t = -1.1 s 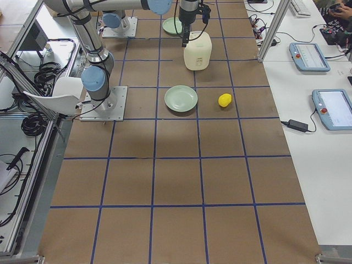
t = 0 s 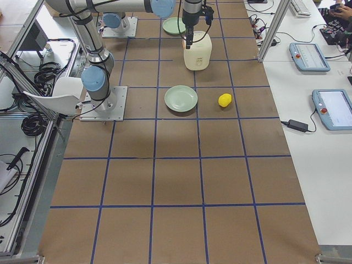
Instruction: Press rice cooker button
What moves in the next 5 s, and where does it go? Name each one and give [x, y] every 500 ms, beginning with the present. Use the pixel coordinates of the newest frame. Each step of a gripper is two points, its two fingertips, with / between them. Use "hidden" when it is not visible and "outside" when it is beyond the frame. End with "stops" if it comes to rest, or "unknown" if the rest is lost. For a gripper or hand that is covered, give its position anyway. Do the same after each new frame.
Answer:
cream rice cooker: [197, 51] [197, 51] [197, 51] [197, 51] [197, 51] [197, 51] [197, 51] [197, 48] [197, 46] stops
robot gripper: [188, 49]/[188, 48] [193, 46]/[194, 45] [197, 43]/[198, 42] [200, 42]/[200, 41] [201, 45]/[202, 44] [201, 46]/[202, 45] [201, 46]/[202, 46] [200, 42]/[201, 42] [199, 38]/[200, 38] [199, 34]/[200, 34] [186, 42]/[186, 41]

